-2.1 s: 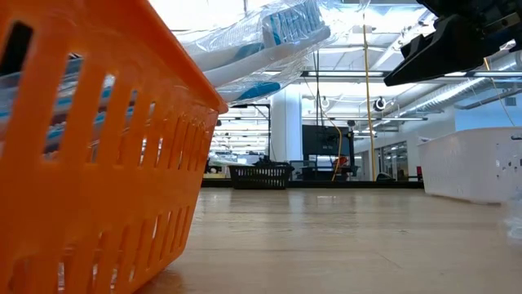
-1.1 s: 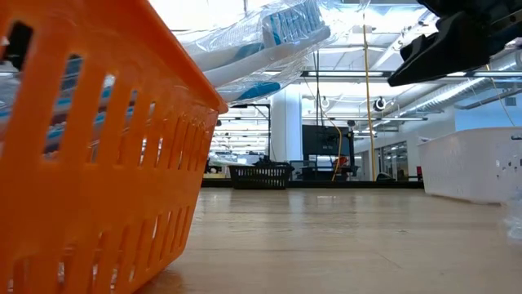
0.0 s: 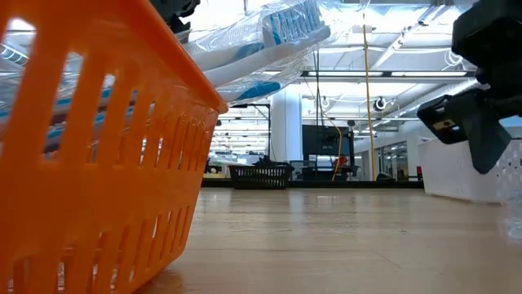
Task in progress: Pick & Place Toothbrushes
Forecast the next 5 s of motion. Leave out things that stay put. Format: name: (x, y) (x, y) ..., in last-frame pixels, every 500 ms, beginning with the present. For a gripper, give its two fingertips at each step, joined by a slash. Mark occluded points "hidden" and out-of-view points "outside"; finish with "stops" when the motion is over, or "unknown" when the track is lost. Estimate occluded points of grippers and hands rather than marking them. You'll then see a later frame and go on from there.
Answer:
wrapped blue and white toothbrush: (519, 224) (511, 229) (465, 207) (392, 97) (357, 28) (340, 4) (336, 3) (333, 4) (329, 5) (321, 16) (311, 29)
robot's left gripper: (205, 96)/(213, 92) (204, 97)/(212, 93) (207, 95)/(215, 90) (227, 76)/(235, 69) (264, 29)/(272, 19) outside outside outside outside outside outside
robot's right gripper: outside/(475, 168) outside/(486, 218) (503, 203)/(502, 203) (400, 96)/(400, 96) (360, 20)/(360, 20) (344, 1)/(344, 1) (342, 3)/(342, 3) (342, 3)/(342, 3) (337, 5)/(337, 5) (333, 9)/(333, 9) (334, 13)/(333, 14)

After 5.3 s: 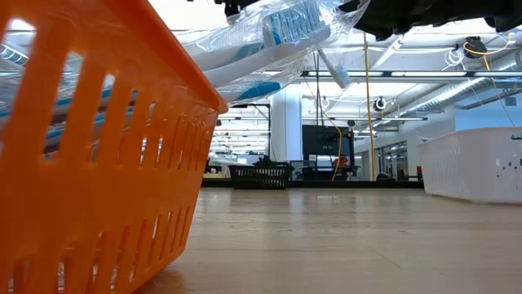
wrapped blue and white toothbrush: (306, 37) (233, 40) (160, 44) (132, 47) (135, 51) (138, 56) (143, 55) (152, 51) (181, 111) (184, 193) (182, 210)
robot's left gripper: outside outside outside outside outside outside (136, 1)/outside (139, 11)/outside outside (153, 58)/outside (157, 118)/(143, 84)
robot's right gripper: (335, 14)/(334, 17) (340, 12)/(338, 17) (340, 12)/(338, 17) (340, 12)/(338, 17) (340, 12)/(338, 17) (340, 14)/(338, 19) (340, 16)/(339, 20) (340, 16)/(339, 20) (341, 22)/(339, 27) (343, 34)/(342, 39) (344, 36)/(342, 41)

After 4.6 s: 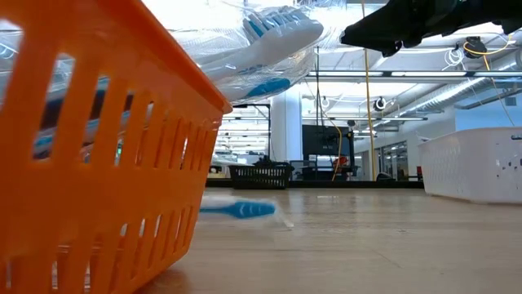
wrapped blue and white toothbrush: (184, 209) (182, 210) (181, 212) (182, 210) (171, 154) (139, 23) hidden (139, 20) (159, 23) (163, 45) (163, 45)
robot's left gripper: (153, 73)/(133, 21) (151, 141)/(136, 114) (132, 210)/(116, 200) (128, 211)/(126, 211) (132, 173)/(131, 173) (128, 33)/(127, 32) outside outside (91, 39)/outside (134, 62)/outside (206, 84)/(188, 37)
robot's right gripper: (343, 34)/(342, 39) (344, 36)/(342, 41) (344, 38)/(342, 43) (344, 39)/(343, 44) (345, 40)/(343, 45) (345, 40)/(343, 45) (345, 40)/(343, 45) (345, 41)/(343, 46) (345, 41)/(343, 46) (360, 50)/(353, 55) (486, 81)/(456, 91)

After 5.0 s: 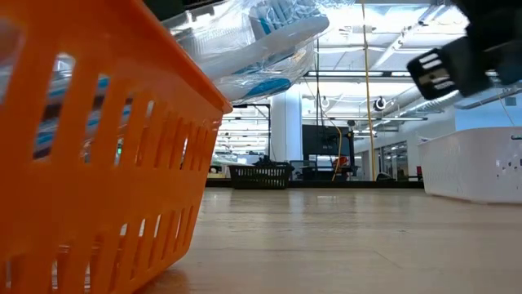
wrapped dark purple and white toothbrush: hidden hidden hidden (502, 235) (473, 217) (433, 136) (393, 55) (366, 34) (350, 30) (341, 34) (329, 33)
robot's left gripper: (206, 84)/(188, 37) (244, 84)/(233, 47) (266, 70)/(259, 34) (268, 68)/(260, 32) (273, 65)/(266, 29) (285, 63)/(280, 32) (310, 49)/(309, 27) (321, 15)/(325, 2) outside outside (319, 8)/(319, 7)
robot's right gripper: (486, 81)/(456, 91) outside outside outside outside (451, 105)/(450, 105) (396, 61)/(395, 61) (365, 50)/(365, 50) (352, 40)/(351, 41) (350, 40)/(349, 41) (354, 22)/(352, 25)

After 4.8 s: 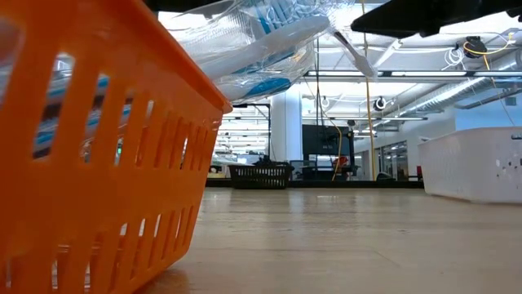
wrapped dark purple and white toothbrush: (338, 37) (314, 29) hidden hidden hidden hidden hidden (390, 47) (412, 77) (435, 99) (462, 103)
robot's left gripper: outside (309, 1)/(310, 1) outside outside outside outside outside (306, 15)/(307, 9) (307, 34)/(308, 29) stops
robot's right gripper: (353, 28)/(351, 29) (354, 21)/(352, 24) (353, 17)/(352, 20) (351, 13)/(350, 15) (351, 12)/(350, 14) (350, 18)/(350, 18) (376, 34)/(376, 34) (413, 53)/(413, 53) (444, 88)/(444, 89) (471, 82)/(470, 82) outside

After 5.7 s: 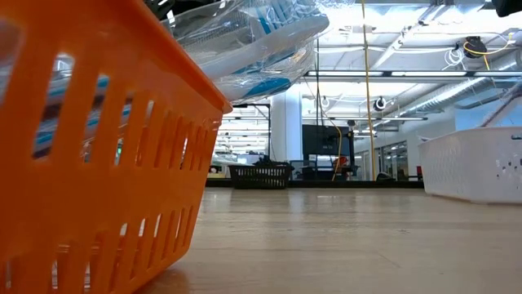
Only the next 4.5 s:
robot's left gripper: (308, 37)/(309, 32) (308, 37)/(309, 32) (308, 37)/(309, 32) (309, 46)/(310, 40) (291, 61)/(293, 58) (214, 76)/(215, 72) (171, 119)/(170, 116) (171, 115)/(170, 111) stops
robot's right gripper: outside outside outside (470, 23)/(460, 35) (369, 46)/(369, 50) (354, 80)/(355, 82) (375, 100)/(374, 103) (376, 101)/(375, 107) (378, 99)/(376, 104) (412, 23)/(404, 32)

